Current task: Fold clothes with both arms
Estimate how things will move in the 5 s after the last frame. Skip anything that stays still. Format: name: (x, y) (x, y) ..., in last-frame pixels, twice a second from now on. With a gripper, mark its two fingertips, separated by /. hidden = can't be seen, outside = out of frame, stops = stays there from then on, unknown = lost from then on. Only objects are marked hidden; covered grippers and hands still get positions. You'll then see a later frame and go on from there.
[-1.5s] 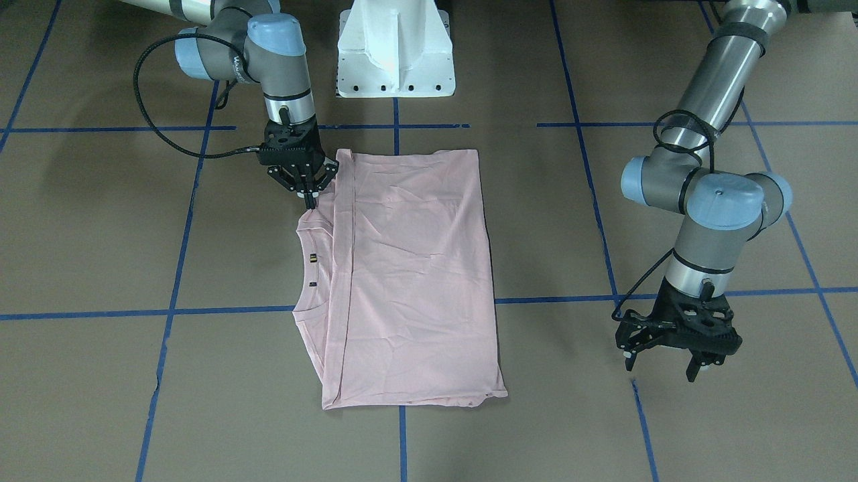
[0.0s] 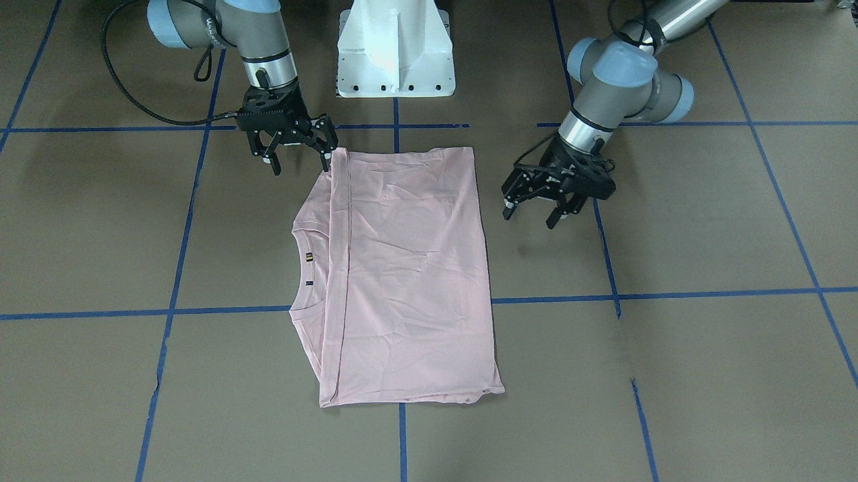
robot's left gripper: (546, 228)/(506, 219) (492, 154)/(457, 153) (471, 144)/(455, 145) (477, 152)/(460, 154) (477, 155)/(459, 157) (470, 156)/(459, 157) stops
robot's right gripper: (326, 171)/(282, 174) (328, 169)/(284, 172) (328, 169)/(284, 172) (328, 169)/(284, 172) (327, 170)/(283, 173) (327, 170)/(282, 173) (327, 170)/(283, 173) (352, 159)/(312, 156) (352, 161)/(326, 156) (359, 166)/(334, 161) (357, 167)/(333, 162)

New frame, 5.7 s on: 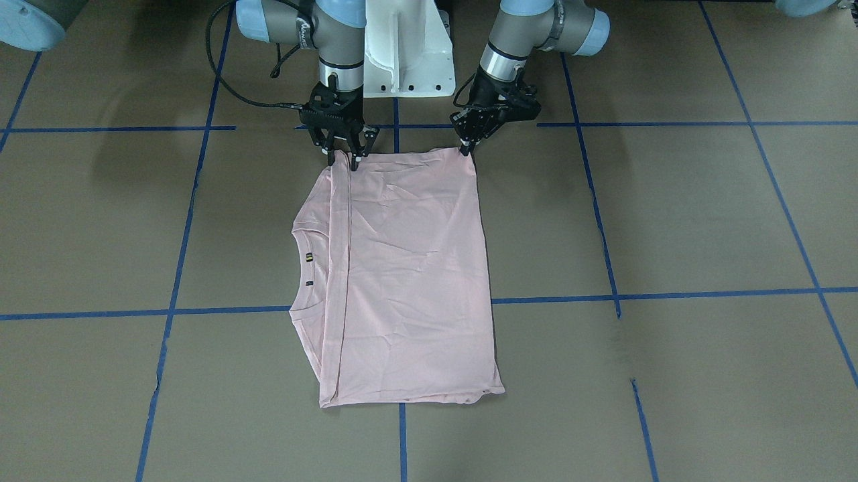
pink T-shirt: (399, 277) (399, 277) (398, 243) (396, 205) (396, 188) (397, 202) (398, 216) (398, 219) stops
robot's left gripper: (465, 156)/(464, 156) (465, 155)/(464, 156) (464, 153)/(463, 153) (462, 104)/(461, 104) (474, 45)/(473, 45) (472, 95)/(471, 95) (482, 157)/(481, 157) (481, 207)/(481, 207) (481, 226)/(480, 226) (513, 278)/(492, 278) (533, 280)/(484, 278)
robot's right gripper: (355, 169)/(333, 164) (348, 168)/(344, 167) (347, 166)/(346, 166) (332, 121)/(331, 120) (311, 79)/(310, 79) (317, 108)/(316, 108) (327, 171)/(326, 170) (339, 210)/(338, 209) (343, 225)/(342, 225) (347, 276)/(335, 275) (354, 292)/(307, 291)

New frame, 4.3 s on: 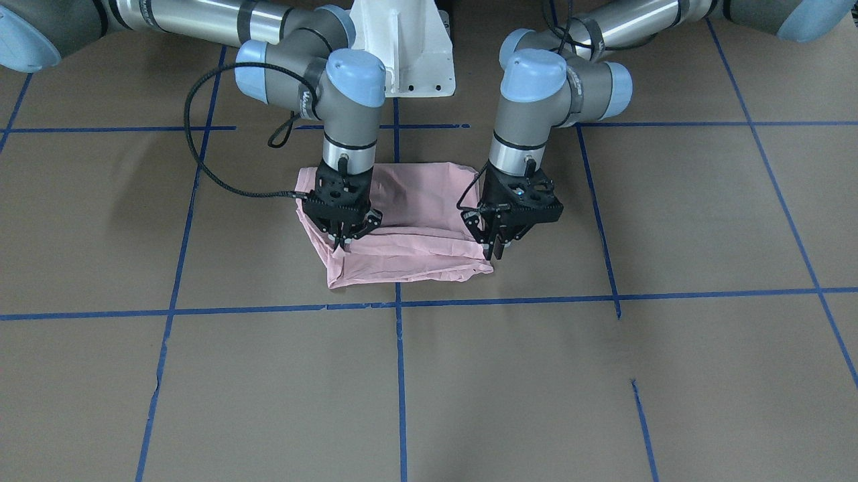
robot's left gripper: (496, 256)/(487, 257) (530, 282)/(487, 281) (533, 273)/(483, 269) (593, 239)/(538, 229) (725, 214)/(662, 198) (813, 197)/(752, 188) outside/(835, 188) outside outside stops
robot's right gripper: (341, 249)/(339, 249) (352, 292)/(317, 291) (356, 282)/(303, 283) (292, 269)/(233, 275) (107, 254)/(36, 270) outside outside outside outside outside outside

